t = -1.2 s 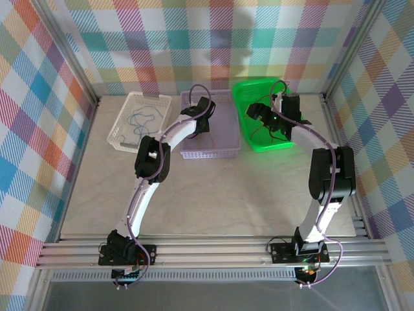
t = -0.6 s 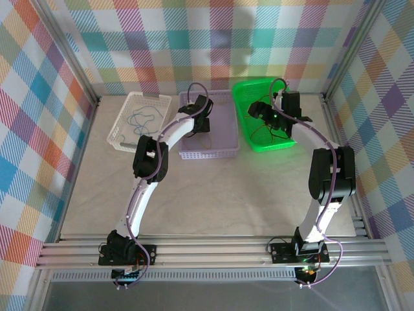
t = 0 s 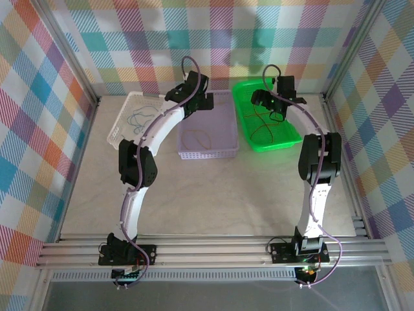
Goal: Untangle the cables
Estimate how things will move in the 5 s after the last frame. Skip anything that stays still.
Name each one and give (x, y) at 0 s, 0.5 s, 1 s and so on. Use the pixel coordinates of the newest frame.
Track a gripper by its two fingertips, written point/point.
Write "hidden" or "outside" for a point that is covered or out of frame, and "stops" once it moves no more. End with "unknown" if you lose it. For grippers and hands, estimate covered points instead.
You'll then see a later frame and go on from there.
robot's left gripper: (185, 101)/(207, 101) (184, 104)/(208, 106) (166, 115)/(192, 117) (158, 120)/(184, 121) stops
robot's right gripper: (256, 98)/(272, 103) (263, 100)/(280, 103) (266, 100)/(283, 102) (267, 104)/(280, 106) (270, 105)/(271, 105) (272, 89)/(272, 89) (271, 97)/(271, 97) (271, 106)/(271, 106) (265, 125)/(265, 125) (263, 124)/(263, 124) (261, 124)/(267, 123)

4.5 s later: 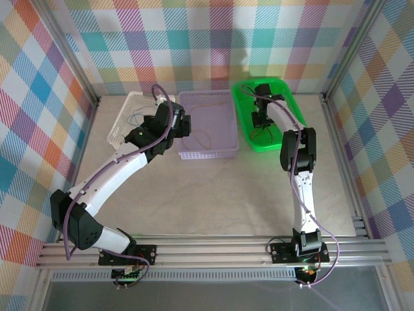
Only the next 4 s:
robot's left gripper: (156, 119)/(182, 119) (156, 119)/(182, 119) (156, 119)/(182, 119) (154, 121)/(180, 122) (132, 147)/(157, 142) (118, 155)/(142, 149) (126, 157)/(147, 153) (131, 154)/(153, 152) (131, 154)/(152, 152)
robot's right gripper: (263, 124)/(263, 124) (261, 124)/(267, 123) (262, 104)/(276, 103) (261, 113)/(284, 112) (274, 150)/(296, 151) stops

